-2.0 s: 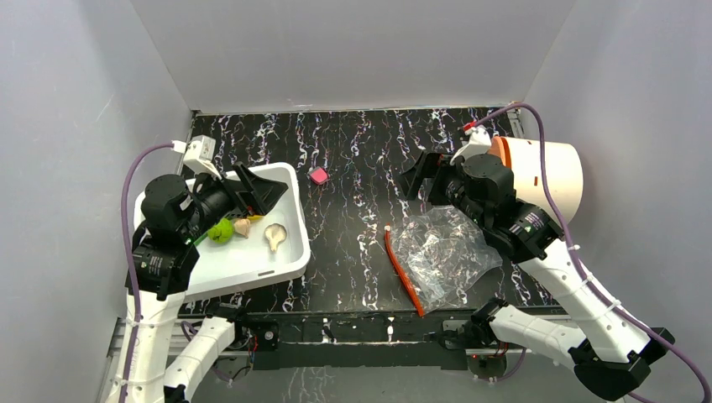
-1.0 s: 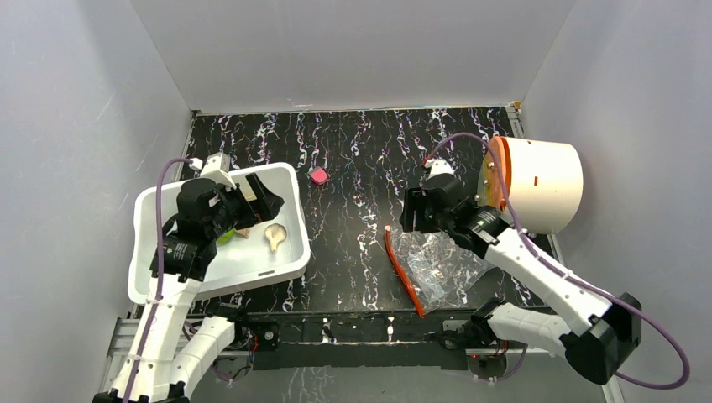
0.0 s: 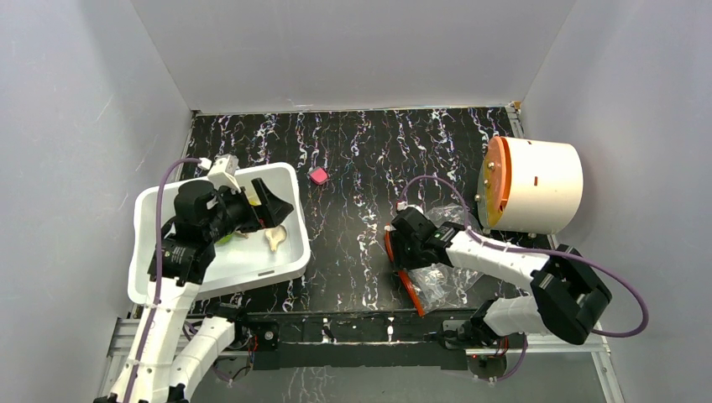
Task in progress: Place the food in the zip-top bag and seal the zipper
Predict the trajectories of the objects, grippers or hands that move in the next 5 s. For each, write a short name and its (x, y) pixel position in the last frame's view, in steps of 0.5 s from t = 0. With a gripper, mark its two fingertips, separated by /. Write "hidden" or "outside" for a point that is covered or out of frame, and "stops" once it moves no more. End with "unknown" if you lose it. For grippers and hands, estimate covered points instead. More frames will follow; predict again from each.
clear zip-top bag with orange zipper: (439, 256) (436, 255) (415, 240) (391, 227) (377, 224) (363, 220) (342, 201) (340, 212) stops
robot's left gripper: (266, 209)/(292, 205) (274, 211)/(296, 213) (280, 210)/(299, 209) (297, 209)/(310, 206) (327, 218)/(340, 216) (339, 218)/(339, 218) (332, 188)/(332, 188) (341, 206)/(341, 206) (350, 206)/(350, 206) (347, 192)/(347, 192) (349, 199)/(349, 199)
robot's right gripper: (396, 267)/(407, 265) (396, 256)/(396, 256) (376, 237)/(376, 237) (357, 215)/(357, 215) (350, 215)/(350, 215) (349, 209)/(349, 209) (374, 201)/(374, 201) (369, 214)/(379, 217) (366, 206)/(377, 211) (384, 210)/(391, 212) (355, 209)/(373, 215)

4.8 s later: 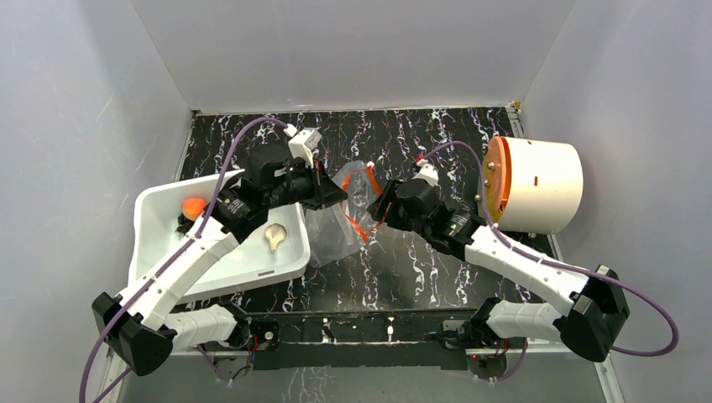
clear zip-top bag with orange zipper: (339, 214) (346, 211) (349, 210) (345, 216) (353, 216) (351, 217) (350, 218) (364, 212) (396, 209) (395, 212) (384, 214)
robot's left gripper: (348, 195)/(348, 195) (349, 201)/(349, 201) (352, 203)/(352, 203) (343, 198)/(343, 198) (346, 202)/(346, 202) (347, 202)/(347, 202) (348, 202)/(348, 202) (349, 204)/(349, 204) (333, 200)/(345, 204) (290, 197)/(322, 198) (261, 202)/(293, 193)
robot's right gripper: (371, 208)/(385, 213) (350, 212)/(370, 219) (347, 204)/(367, 212) (381, 205)/(390, 207) (380, 203)/(399, 204) (388, 202)/(393, 202) (377, 200)/(387, 202) (380, 201)/(381, 201) (404, 196)/(404, 196) (420, 201)/(420, 201) (394, 201)/(394, 201)

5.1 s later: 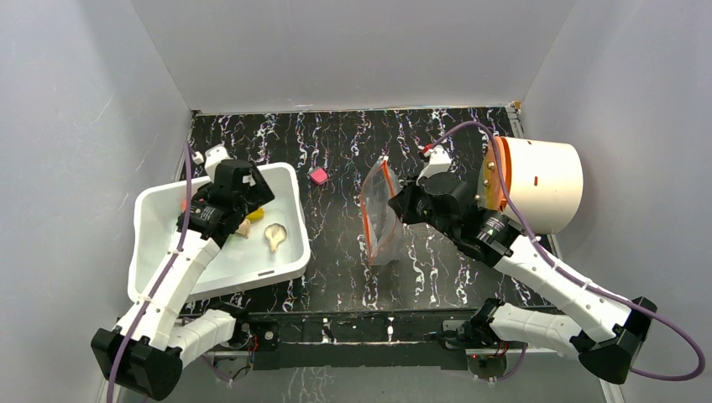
clear zip-top bag with orange zipper: (382, 214) (381, 215) (382, 213) (384, 207) (389, 208) (391, 207) (396, 206) (404, 206) (416, 204) (419, 207) (392, 217)
orange peach: (195, 208) hidden hidden hidden hidden hidden hidden hidden (215, 200) (247, 189) (274, 180)
robot's left gripper: (236, 204)/(263, 190) (208, 204)/(232, 187) (184, 217)/(205, 197) (180, 220)/(201, 197) (183, 218)/(200, 198) (186, 219)/(200, 202) (189, 216)/(201, 202) (197, 217)/(208, 204) (211, 203)/(225, 192) (247, 194)/(258, 186) (272, 185)/(281, 180)
robot's right gripper: (390, 201)/(390, 201) (390, 204)/(390, 204) (393, 201)/(393, 201) (391, 194)/(391, 194) (397, 197)/(397, 197) (398, 197)/(398, 197) (405, 194)/(405, 194) (412, 194)/(412, 194) (426, 186)/(426, 186) (410, 192)/(410, 192) (368, 200)/(368, 200)

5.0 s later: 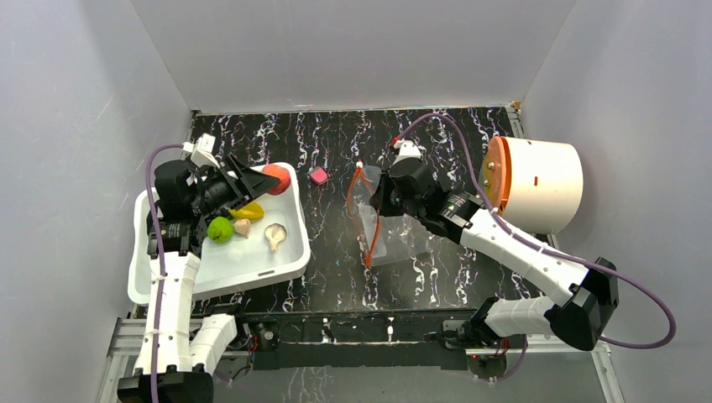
clear zip-top bag with orange zipper: (389, 218) (379, 216) (374, 216) (371, 218) (368, 219) (370, 220) (371, 221) (373, 216) (376, 213) (381, 214) (385, 216)
orange peach: (276, 179) (312, 187) (343, 197) (344, 204) (346, 211) (370, 231) (393, 247) (394, 241) (392, 238) stops
robot's left gripper: (269, 186)/(278, 180) (309, 192)/(316, 189) (337, 203)/(346, 200) (333, 210)/(344, 207) (330, 207)/(346, 202) (324, 208)/(341, 204) (329, 214)/(342, 211) (335, 213)/(335, 213) (334, 209)/(340, 208) (301, 200)/(324, 195) (256, 202)/(280, 190)
robot's right gripper: (371, 200)/(371, 200) (358, 198)/(358, 198) (356, 197)/(356, 197) (354, 196)/(354, 196) (352, 200)/(352, 200) (356, 205)/(356, 205) (360, 203)/(360, 203) (390, 200)/(390, 200) (394, 195)/(394, 195) (391, 200)/(391, 200) (391, 201)/(391, 201)

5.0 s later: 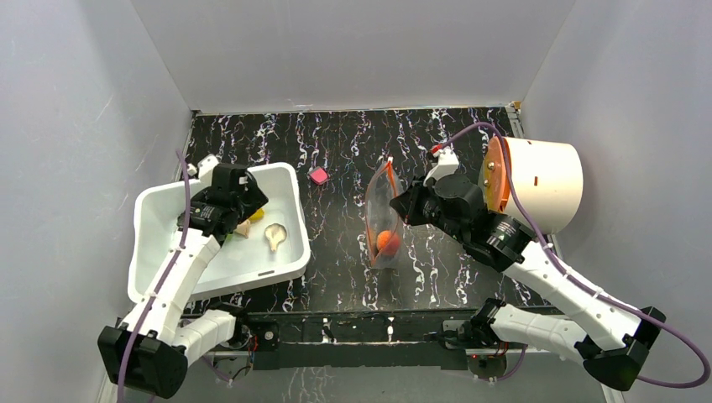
clear zip-top bag with orange zipper: (385, 216) (385, 216) (385, 216) (386, 216) (386, 216) (385, 217) (380, 218) (373, 222) (368, 228) (366, 226) (363, 221)
orange peach: (388, 242) (387, 240) (385, 240) (385, 242) (385, 242) (384, 242) (382, 242) (380, 244) (377, 245) stops
bumpy green fruit: (220, 230) (220, 230) (220, 230) (220, 230) (220, 230) (219, 229) (219, 223) (234, 213) (260, 201) (285, 191) (310, 191)
robot's left gripper: (240, 212)/(259, 198) (214, 224)/(229, 202) (210, 234)/(228, 212) (211, 242)/(228, 221) (215, 241)/(228, 225) (214, 242)/(227, 227) (210, 228)/(224, 214) (235, 221)/(249, 209) (257, 209)/(270, 200) (284, 198)/(294, 191) (312, 200)/(320, 195)
robot's right gripper: (392, 201)/(392, 201) (393, 201)/(393, 201) (394, 202)/(394, 202) (394, 203)/(394, 203) (394, 203)/(394, 203) (394, 203)/(394, 203) (389, 206)/(389, 206) (382, 210)/(382, 210) (373, 216)/(373, 216) (365, 211)/(365, 211) (352, 201)/(352, 201)

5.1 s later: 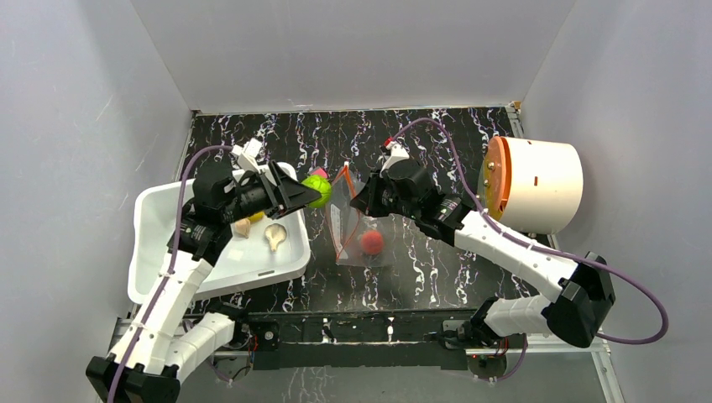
clear zip-top bag with orange zipper: (363, 219) (363, 219) (360, 218) (358, 217) (355, 216) (353, 215) (358, 214) (364, 213) (376, 212) (387, 214) (380, 218)
orange peach: (372, 243) (372, 242) (367, 239) (363, 236) (358, 233) (353, 230) (358, 230) (364, 230) (380, 227) stops
bumpy green fruit: (316, 191) (343, 203) (346, 214) (348, 225) (350, 235) (352, 246) (358, 248) (364, 248) (377, 246) stops
robot's left gripper: (312, 200)/(320, 195) (337, 212)/(347, 207) (327, 218)/(341, 212) (322, 217)/(341, 211) (313, 209)/(337, 204) (324, 211)/(340, 209) (336, 209)/(338, 208) (306, 211)/(332, 206) (263, 206)/(295, 196) (237, 207)/(267, 195) (225, 211)/(247, 197)
robot's right gripper: (352, 202)/(352, 202) (350, 200)/(350, 200) (353, 198)/(353, 198) (352, 196)/(352, 196) (354, 194)/(354, 194) (357, 194)/(357, 194) (367, 202)/(367, 202) (371, 203)/(371, 203) (377, 200)/(377, 200) (396, 194)/(396, 194) (397, 208)/(397, 208)

